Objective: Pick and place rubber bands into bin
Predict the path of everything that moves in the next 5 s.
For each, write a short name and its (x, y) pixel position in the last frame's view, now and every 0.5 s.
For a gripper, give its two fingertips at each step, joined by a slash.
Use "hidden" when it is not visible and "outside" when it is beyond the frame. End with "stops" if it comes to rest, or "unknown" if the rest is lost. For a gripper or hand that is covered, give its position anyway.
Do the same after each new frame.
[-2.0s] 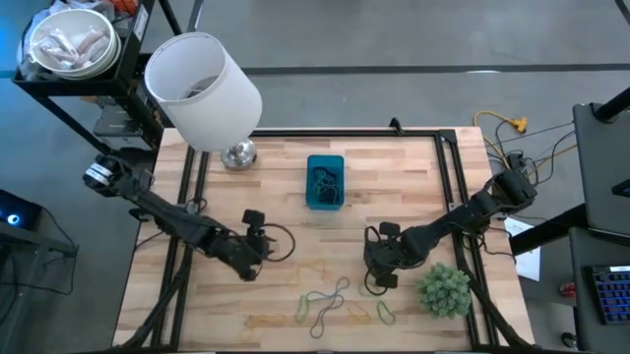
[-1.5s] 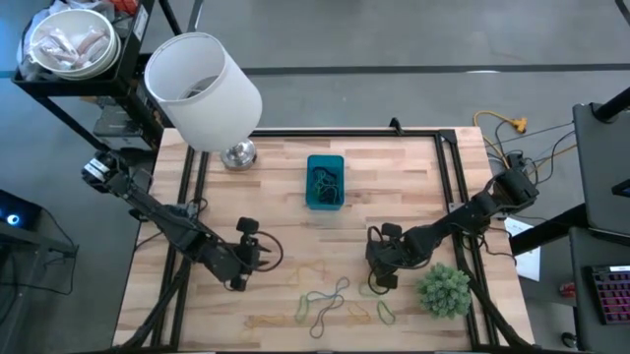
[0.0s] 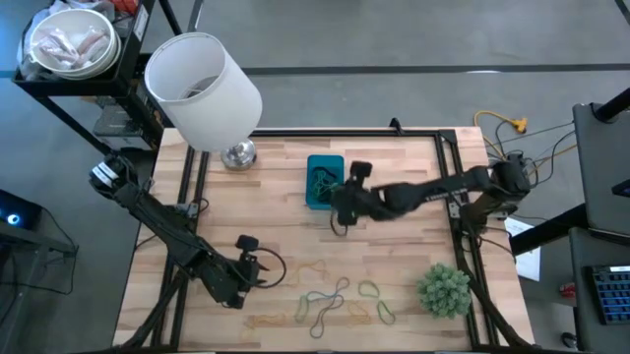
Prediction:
yellow rubber band: (266, 323) (266, 323) (266, 323) (266, 323) (266, 323) (266, 323) (266, 323) (266, 323) (266, 319) (268, 311) (277, 281)
robot's left gripper: (268, 271)/(266, 280) (269, 272)/(268, 281) (270, 272)/(268, 280) (282, 278)/(279, 286) (277, 295)/(274, 302) (284, 308)/(279, 315) (288, 312)/(283, 319) (283, 309)/(282, 310) (282, 291)/(282, 291) (282, 278)/(282, 278) (291, 254)/(291, 254)
robot's right gripper: (339, 183)/(339, 183) (334, 177)/(334, 177) (331, 184)/(332, 178) (329, 210)/(329, 203) (336, 248)/(335, 243) (341, 269)/(340, 265) stops

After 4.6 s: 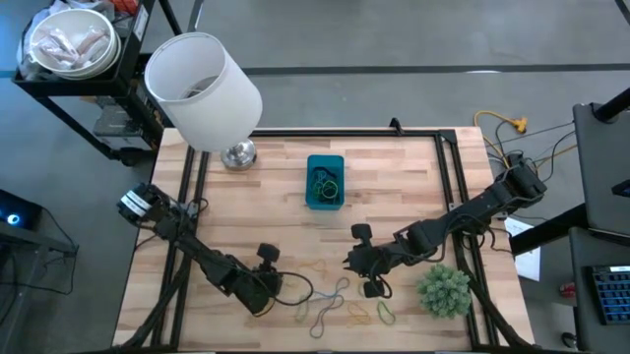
yellow rubber band: (268, 310) (279, 274) (299, 229) (322, 188) (328, 181) stops
robot's left gripper: (283, 275)/(283, 275) (293, 245)/(293, 245) (309, 192)/(309, 192) (323, 158)/(323, 158) (325, 161)/(325, 161) (319, 164)/(320, 169) (294, 209)/(294, 214) (278, 248)/(277, 254) (277, 259)/(275, 264) stops
robot's right gripper: (344, 267)/(344, 263) (345, 267)/(344, 263) (345, 267)/(344, 263) (345, 267)/(344, 263) (345, 267)/(344, 263) (345, 267)/(345, 263) (359, 273)/(358, 269) (365, 285)/(365, 281) (367, 281)/(367, 278) (369, 282)/(369, 279) (369, 283)/(369, 283)

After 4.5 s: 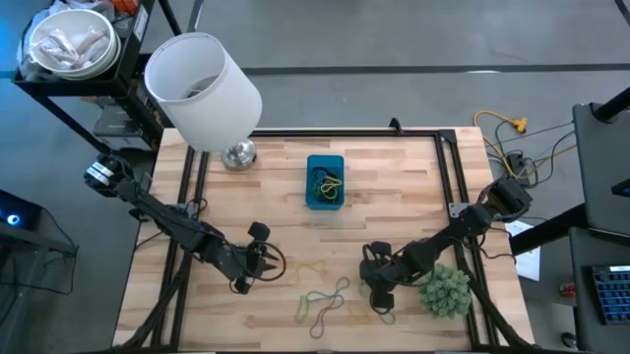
green rubber band: (368, 289) hidden hidden hidden hidden hidden hidden hidden (320, 192) stops
robot's left gripper: (278, 260)/(277, 265) (279, 259)/(277, 265) (278, 259)/(277, 265) (278, 259)/(277, 265) (278, 259)/(277, 265) (279, 259)/(277, 264) (279, 259)/(277, 265) (279, 259)/(277, 264) (279, 259)/(277, 264) (286, 268)/(284, 273) (303, 265)/(302, 270)
robot's right gripper: (369, 282)/(369, 279) (369, 283)/(369, 283) (356, 277)/(356, 277) (336, 254)/(336, 254) (328, 211)/(328, 211) (327, 181)/(327, 181) (328, 178)/(328, 178) (324, 186)/(325, 183) (323, 188)/(326, 181) (320, 200)/(321, 194) (338, 227)/(339, 222)

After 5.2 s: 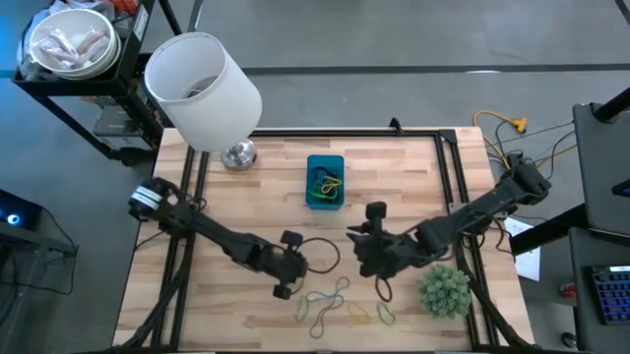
yellow rubber band: (307, 271) (307, 271) (307, 271) (307, 271) (307, 271) (307, 267) (310, 257) (319, 231) (329, 190) stops
robot's left gripper: (306, 266)/(305, 271) (306, 260)/(305, 265) (300, 261)/(300, 266) (294, 264)/(294, 265) (295, 264)/(295, 264) (301, 236)/(301, 236) (305, 218)/(305, 219) (317, 201)/(317, 201) (318, 176)/(318, 176) (324, 179)/(324, 179) (326, 180)/(326, 180)

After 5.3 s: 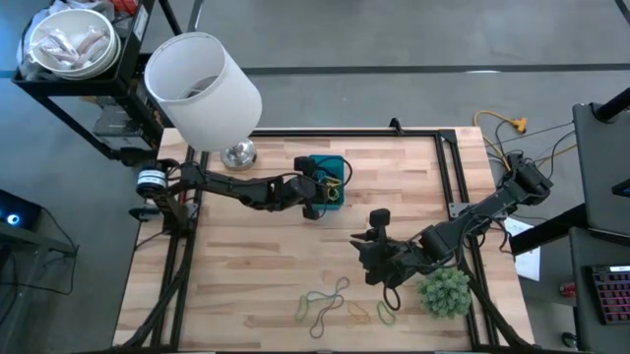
robot's left gripper: (326, 180)/(326, 180) (325, 179)/(325, 181) (321, 175)/(322, 180) (321, 180)/(321, 186) (315, 169)/(316, 174) (317, 190)/(317, 196) (293, 255)/(291, 261) (283, 282)/(280, 287) stops
robot's right gripper: (351, 240)/(352, 236) (351, 240)/(352, 236) (351, 240)/(352, 236) (351, 240)/(352, 236) (351, 240)/(352, 236) (352, 240)/(353, 236) (352, 262)/(352, 257) (374, 305)/(373, 301) (382, 309)/(382, 305) stops

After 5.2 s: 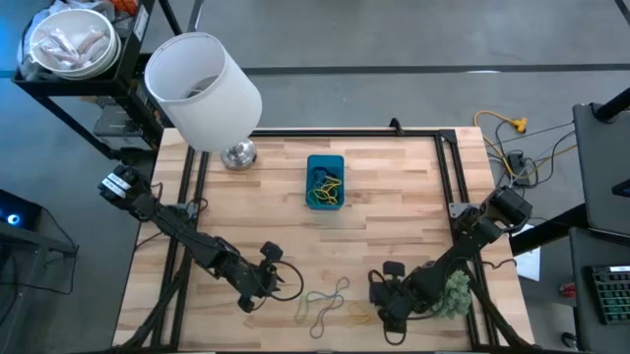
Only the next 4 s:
green rubber band: hidden hidden hidden hidden hidden (352, 277) (336, 233) (320, 189) (324, 191)
robot's right gripper: (381, 302)/(381, 298) (380, 301)/(380, 296) (378, 302)/(378, 298) (379, 303)/(379, 299) (370, 298)/(370, 298) (350, 271)/(350, 271) (333, 216)/(333, 216) (330, 173)/(330, 173) (320, 161)/(320, 161)

